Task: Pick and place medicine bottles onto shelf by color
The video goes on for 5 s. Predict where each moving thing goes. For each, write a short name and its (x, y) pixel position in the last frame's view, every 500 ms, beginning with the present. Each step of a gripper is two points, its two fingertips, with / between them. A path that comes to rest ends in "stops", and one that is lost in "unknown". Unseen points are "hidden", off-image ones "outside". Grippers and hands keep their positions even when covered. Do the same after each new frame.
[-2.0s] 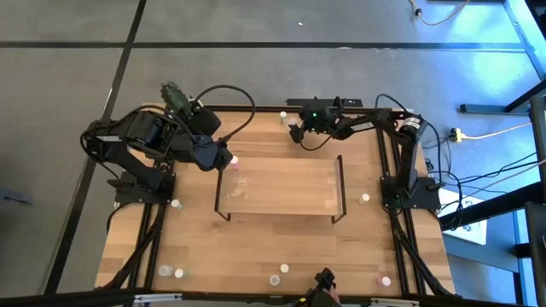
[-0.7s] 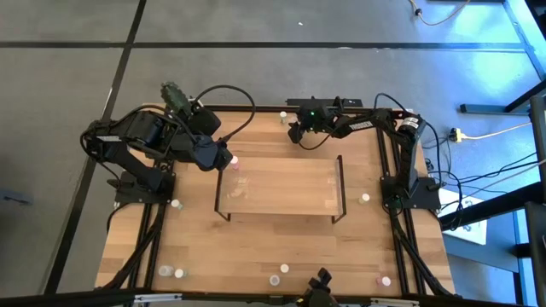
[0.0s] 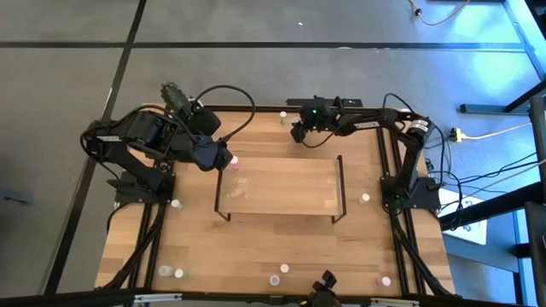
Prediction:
white medicine bottle: hidden hidden (290, 126) (276, 146) (265, 160) (258, 166) stops
robot's left gripper: (220, 125)/(231, 137) (220, 125)/(231, 136) (220, 125)/(231, 136) (221, 125)/(232, 136) (225, 145)/(232, 159) stops
robot's right gripper: (293, 124)/(297, 119) (298, 127)/(302, 121) (284, 128)/(287, 121) (269, 152)/(270, 143) (258, 166)/(257, 157) (254, 171)/(253, 162) (254, 173)/(252, 164) (253, 174)/(252, 163) (253, 172)/(252, 159) (254, 171)/(252, 157) (262, 152)/(262, 138)

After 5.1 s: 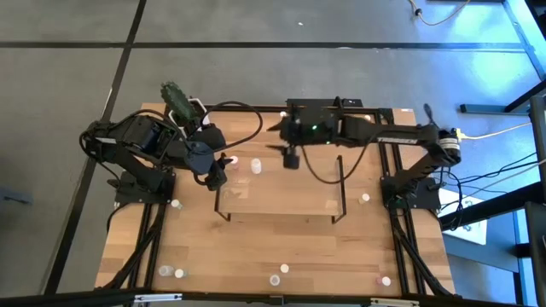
robot's left gripper: (226, 146)/(233, 160) (226, 143)/(233, 157) (226, 133)/(234, 146) (225, 130)/(235, 143) (224, 127)/(234, 140) (223, 121)/(234, 132) stops
robot's right gripper: (267, 145)/(268, 130) (287, 126)/(291, 112) (286, 121)/(289, 109) stops

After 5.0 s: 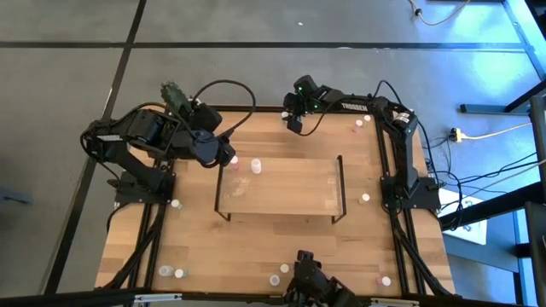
white-capped green medicine bottle: (285, 118) (285, 118) (285, 118) (285, 119) (289, 116) (291, 124) (282, 146) (282, 163) (279, 166) stops
robot's left gripper: (223, 119)/(234, 131) (223, 119)/(234, 131) (223, 119)/(234, 131) (223, 119)/(234, 131) (223, 119)/(234, 131) (223, 119)/(234, 131) (223, 121)/(234, 133) (227, 134)/(235, 148) stops
robot's right gripper: (283, 119)/(285, 109) (283, 120)/(285, 111) (283, 120)/(285, 111) (283, 118)/(284, 113) (287, 116)/(288, 111) (287, 125)/(287, 119) (279, 148)/(278, 141) (281, 166)/(278, 159) (278, 170)/(276, 163) stops

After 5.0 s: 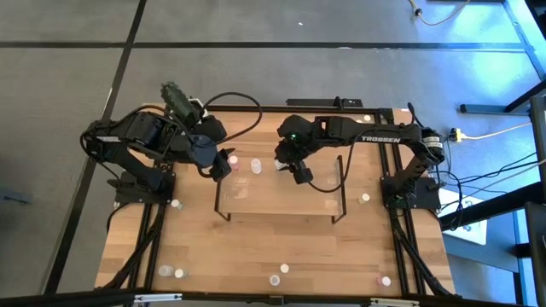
robot's left gripper: (227, 135)/(235, 149) (227, 135)/(235, 149) (227, 135)/(235, 149) (227, 135)/(235, 149) (226, 134)/(235, 147) (226, 132)/(235, 146) (227, 136)/(234, 150) (229, 146)/(236, 161) (233, 152)/(239, 168) (233, 153)/(239, 169) (233, 159)/(237, 175)
robot's right gripper: (279, 170)/(275, 160) (280, 168)/(276, 158) (280, 165)/(277, 154) (295, 134)/(294, 123) (329, 118)/(331, 107) (356, 123)/(361, 113) (372, 147)/(375, 136) (368, 179)/(368, 168) (377, 198)/(375, 186) (376, 198)/(374, 187) (374, 202)/(370, 188)

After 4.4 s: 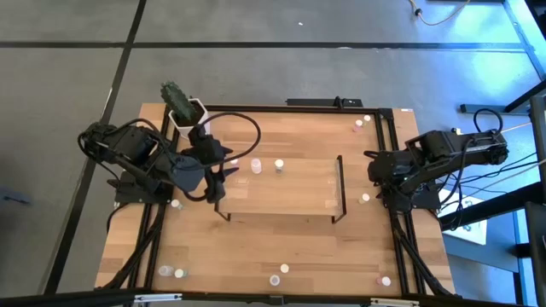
robot's right gripper: (376, 198)/(375, 187) (374, 202)/(370, 188) (371, 204)/(369, 191) (367, 204)/(366, 191) (367, 205)/(366, 192) (366, 204)/(366, 191) (363, 204)/(365, 192) stops

